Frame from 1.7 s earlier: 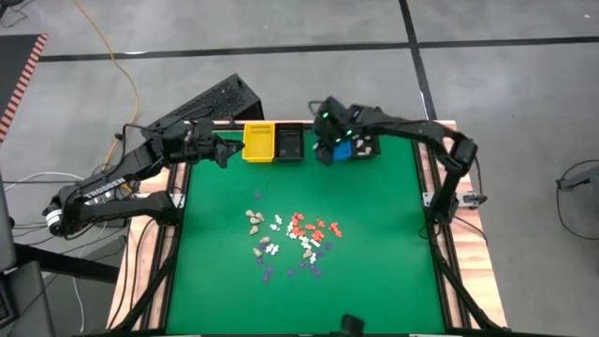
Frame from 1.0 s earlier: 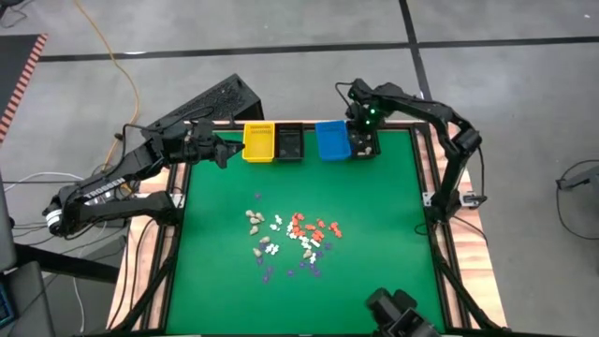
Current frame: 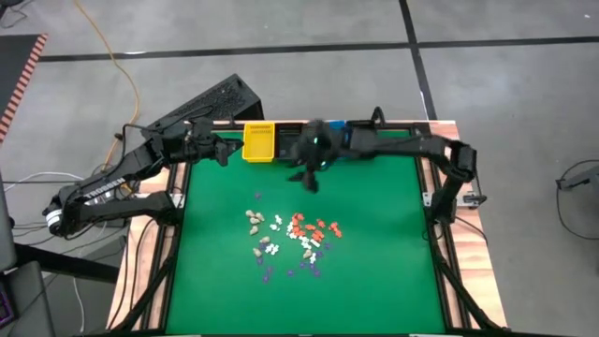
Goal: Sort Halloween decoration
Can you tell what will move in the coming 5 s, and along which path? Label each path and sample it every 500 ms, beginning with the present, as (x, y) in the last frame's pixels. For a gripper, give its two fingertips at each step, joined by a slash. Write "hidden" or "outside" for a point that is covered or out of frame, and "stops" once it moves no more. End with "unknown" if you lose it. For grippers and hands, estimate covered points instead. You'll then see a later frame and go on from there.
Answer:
robot's left gripper: (240, 140)/(242, 142) (238, 140)/(241, 142) (236, 141)/(240, 143) (228, 144)/(237, 148) stops
robot's right gripper: (286, 178)/(286, 166) (260, 200)/(260, 186) (252, 222)/(252, 209) (257, 223)/(258, 211) (259, 220)/(261, 209) (261, 215)/(262, 212) (264, 208)/(265, 205) (270, 201)/(270, 199) (272, 216)/(272, 205) (276, 215)/(275, 208) (274, 210)/(274, 205)

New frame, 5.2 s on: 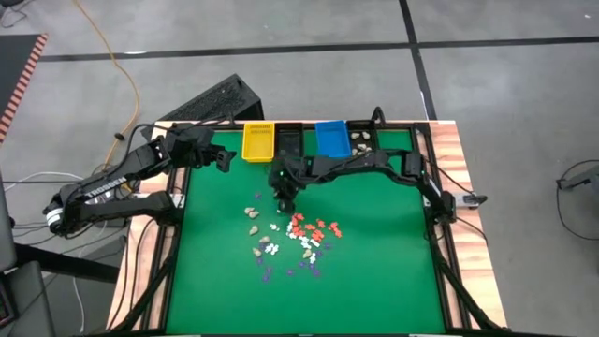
beige skull decoration: (254, 214) (254, 214) (254, 214) (254, 214) (254, 214) (254, 214) (253, 214) (252, 214) (256, 207) (274, 171) (285, 150)
beige skull decoration: (249, 211) (249, 211) (249, 211) (249, 211) (249, 211) (249, 211) (245, 204) (242, 197) (239, 192) stops
robot's right gripper: (274, 198)/(274, 194) (299, 165)/(300, 161) (348, 142)/(352, 137) (335, 143)/(341, 135) (272, 187)/(274, 175) (242, 213)/(242, 200) (247, 221)/(246, 208) (254, 223)/(253, 211) (255, 217)/(255, 214) (259, 188)/(259, 185) (318, 137)/(319, 135)

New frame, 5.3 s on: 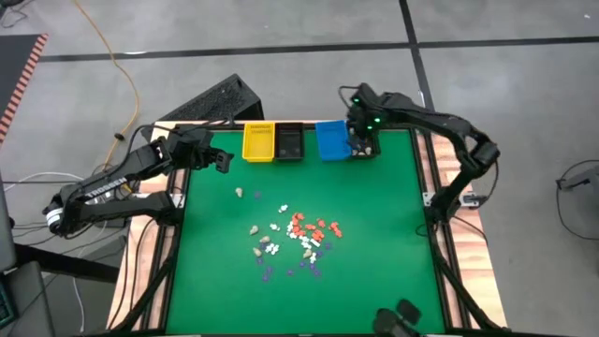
beige skull decoration: (239, 192) (239, 192) (239, 192) (239, 192) (239, 192) (239, 192) (241, 195) hidden (280, 204) stops
robot's right gripper: (356, 136)/(359, 133) (358, 137)/(365, 130) (310, 144)/(315, 135) (259, 174)/(263, 163) (231, 186)/(235, 175) (232, 198)/(236, 187) (240, 199)/(242, 192) (240, 193)/(240, 192) (257, 174)/(258, 173) (301, 174)/(301, 173) (314, 177)/(314, 176)

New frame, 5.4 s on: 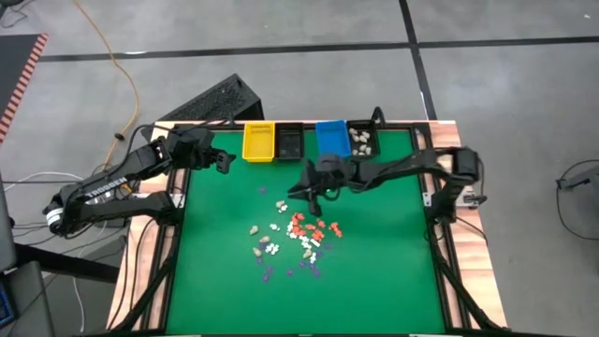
beige skull decoration: (280, 204) (278, 206) (276, 207) (275, 207) (278, 192) (310, 163) (340, 144) hidden hidden (357, 144) (357, 144)
robot's right gripper: (287, 197)/(287, 192) (272, 207)/(272, 197) (275, 211)/(275, 202) (277, 209)/(277, 204) (272, 196)/(272, 191) (310, 162)/(311, 158) (351, 145)/(354, 141) (354, 146)/(361, 139) (298, 170)/(301, 160) (262, 184)/(264, 174) (259, 194)/(260, 185)

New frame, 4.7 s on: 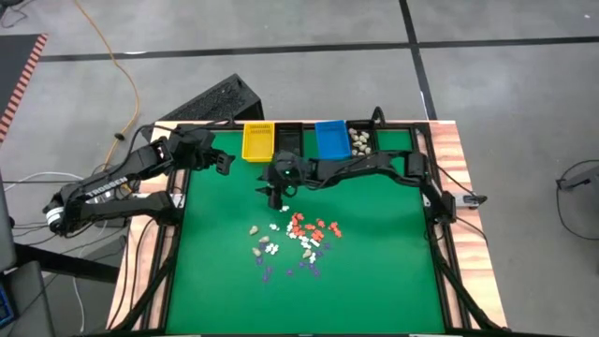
robot's right gripper: (256, 189)/(257, 179) (259, 194)/(261, 185) (262, 197)/(264, 188) (263, 195)/(264, 191) (260, 194)/(260, 191) (250, 183)/(252, 173) (253, 191)/(256, 179) (254, 190)/(258, 178) (256, 193)/(260, 182) (258, 193)/(259, 189) (257, 188)/(257, 187)

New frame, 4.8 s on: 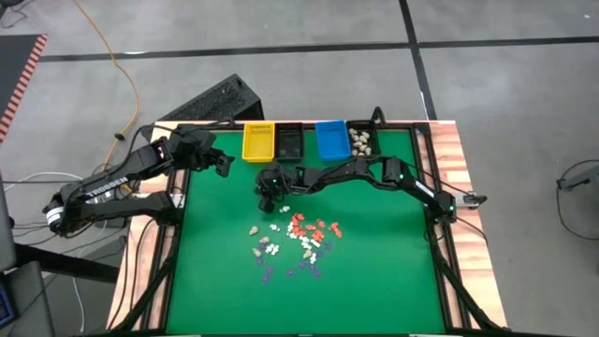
robot's right gripper: (258, 192)/(258, 192) (255, 173)/(255, 173) (281, 129)/(281, 128) (295, 123)/(295, 122) (286, 131)/(288, 127) (271, 191)/(270, 185) (305, 251)/(304, 244) (303, 272)/(298, 262) (299, 272)/(295, 261) (299, 274)/(295, 262) (301, 272)/(300, 264)

